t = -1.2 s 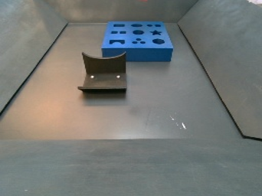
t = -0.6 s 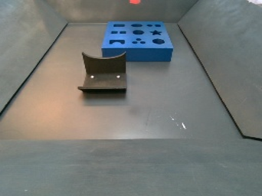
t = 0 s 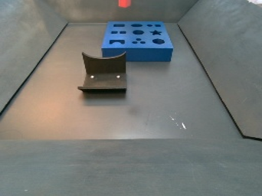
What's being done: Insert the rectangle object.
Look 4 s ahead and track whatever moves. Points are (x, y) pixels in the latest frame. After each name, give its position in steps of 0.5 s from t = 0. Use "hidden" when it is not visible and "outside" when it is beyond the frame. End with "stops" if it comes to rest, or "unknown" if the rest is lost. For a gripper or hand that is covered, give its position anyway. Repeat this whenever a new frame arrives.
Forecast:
red rectangular peg: (124, 3) (120, 5) (122, 7) (125, 10) (124, 12) (120, 12) (119, 12) stops

